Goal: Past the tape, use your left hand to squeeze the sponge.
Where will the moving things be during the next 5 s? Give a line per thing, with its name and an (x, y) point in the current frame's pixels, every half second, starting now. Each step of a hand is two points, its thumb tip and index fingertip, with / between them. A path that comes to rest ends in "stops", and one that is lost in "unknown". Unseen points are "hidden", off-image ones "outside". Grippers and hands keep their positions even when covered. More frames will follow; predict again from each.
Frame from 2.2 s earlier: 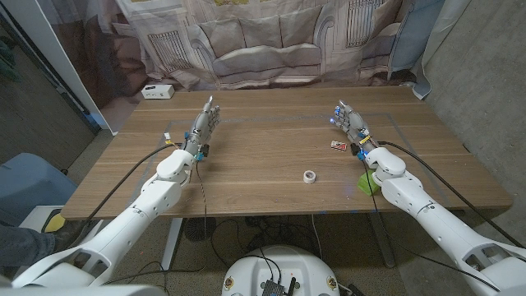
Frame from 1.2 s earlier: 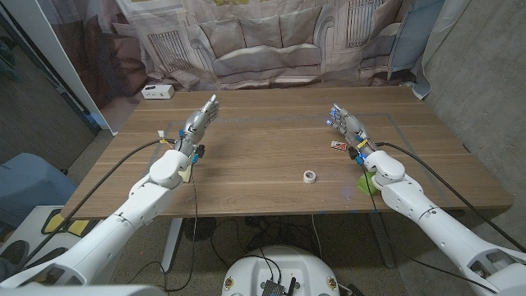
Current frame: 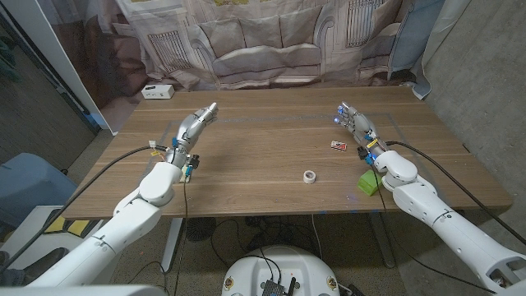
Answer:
left robot hand: (215, 104)/(216, 108) (204, 108)/(205, 111) (193, 111)/(195, 115) (184, 114)/(184, 117) (175, 119)/(172, 121) (172, 125)/(166, 125) (169, 132)/(161, 129) (168, 139)/(157, 133) (169, 147)/(154, 137) (171, 153)/(154, 140) (174, 158)/(158, 145)
right robot hand: (343, 103)/(339, 108) (338, 103)/(335, 108) (333, 103)/(331, 108) (328, 102)/(327, 108) (323, 103)/(323, 109) (321, 103)/(321, 110) (318, 104)/(319, 110) (316, 104)/(317, 111) (316, 105)/(318, 112) stops

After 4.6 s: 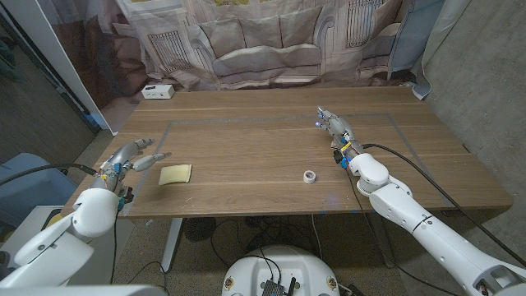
left robot hand: (171, 154)/(154, 141) (174, 160)/(159, 146) (179, 164)/(164, 150) (178, 167)/(165, 152) (177, 170)/(167, 154) (176, 173)/(168, 158) (176, 177)/(169, 162) (175, 177)/(170, 164) (172, 177)/(170, 165) (169, 177)/(171, 167) (167, 172)/(170, 162)

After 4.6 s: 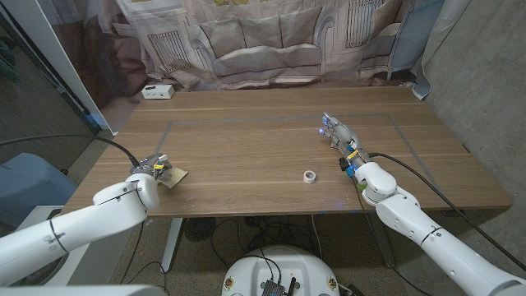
yellow sponge: (171, 176) (170, 169) (169, 163) (168, 156) (171, 155) (175, 155) (181, 153) (183, 149) (180, 146) stops
left robot hand: (168, 177)/(171, 167) (167, 170)/(170, 160) (165, 164)/(168, 154) (163, 158)/(167, 147) (166, 155)/(173, 146) (171, 153)/(180, 145) (176, 150)/(186, 143) (176, 147)/(186, 140) (174, 144)/(182, 137) stops

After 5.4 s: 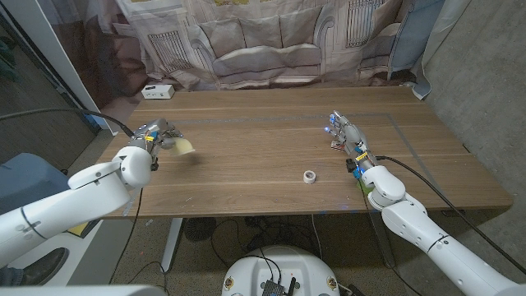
yellow sponge: (181, 146) (186, 150) (191, 152) (190, 152) (189, 152) (188, 152) (188, 155) (189, 158) (187, 162) (184, 165) (183, 169)
left robot hand: (174, 143)/(183, 136) (180, 146)/(190, 141) (184, 148)/(195, 144) (184, 148)/(195, 143) (183, 148)/(194, 143) (181, 148)/(191, 142) (181, 151)/(190, 145) (182, 154)/(190, 147) (180, 159)/(189, 151) (177, 163)/(185, 155) (177, 168)/(184, 159)

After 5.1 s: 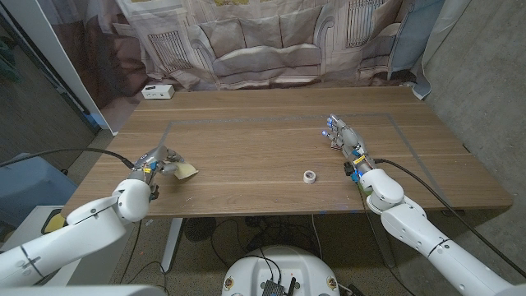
left robot hand: (177, 169)/(184, 160) (179, 170)/(186, 163) (184, 169)/(186, 160) (189, 167)/(186, 158) (197, 158)/(184, 148) (201, 144)/(184, 138) (204, 132)/(187, 130) (211, 119)/(197, 121) (218, 106)/(209, 109) (231, 100)/(228, 109) (235, 93)/(235, 102)
right robot hand: (331, 114)/(329, 120) (330, 113)/(328, 119) (330, 113)/(328, 119) (330, 113)/(327, 118) (330, 113)/(327, 119) (332, 113)/(330, 118) (333, 112)/(330, 116) (336, 112)/(331, 116) (340, 113)/(334, 117) (343, 109)/(336, 113) (339, 101)/(332, 108)

